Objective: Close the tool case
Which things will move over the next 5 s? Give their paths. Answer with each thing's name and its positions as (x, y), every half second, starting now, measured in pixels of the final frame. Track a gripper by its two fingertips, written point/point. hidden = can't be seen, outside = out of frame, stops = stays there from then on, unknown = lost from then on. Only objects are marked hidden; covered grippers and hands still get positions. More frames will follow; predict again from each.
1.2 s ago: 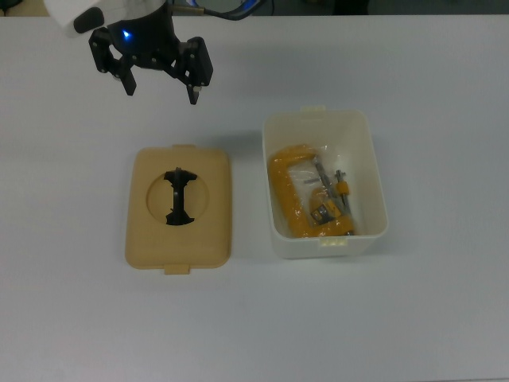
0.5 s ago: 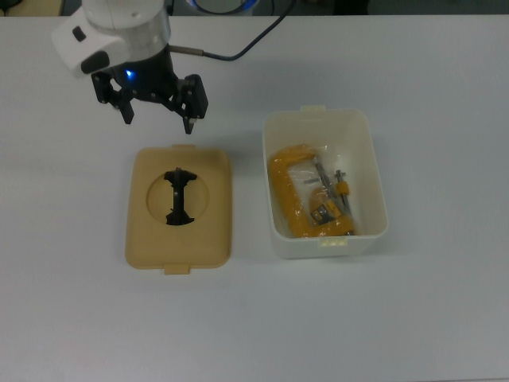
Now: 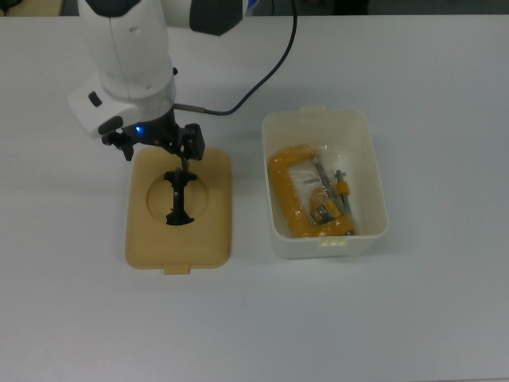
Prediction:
yellow lid with black handle: (180, 208) (180, 208) (180, 208) (180, 208) (176, 208) (167, 208) (163, 192) (167, 162) (221, 155) (263, 150) (291, 149)
gripper: (133, 158)/(185, 167) (151, 172)/(201, 179) (151, 181)/(200, 187) (168, 190)/(196, 194) (176, 194)/(182, 195) (162, 194)/(168, 195) (160, 171)/(166, 172) (163, 139)/(169, 140) (216, 134)/(222, 135) (266, 128)/(272, 128) (292, 128)/(299, 128)

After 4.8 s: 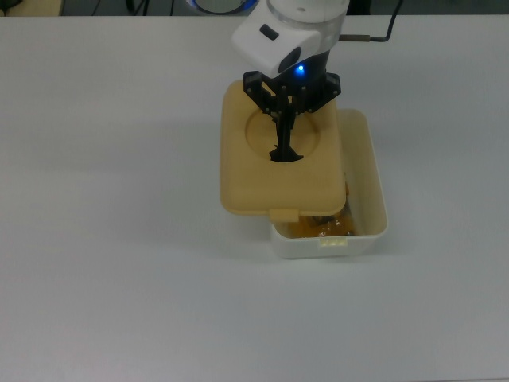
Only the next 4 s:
yellow lid with black handle: (282, 147) (301, 151) (313, 154) (320, 163) (321, 167) stops
gripper: (282, 125)/(289, 126) (303, 131)/(309, 131) (316, 134)/(322, 134) (322, 142)/(328, 142) (317, 154)/(330, 154) (303, 152)/(345, 154) (286, 126)/(343, 130) (244, 98)/(305, 100) (155, 50)/(220, 54)

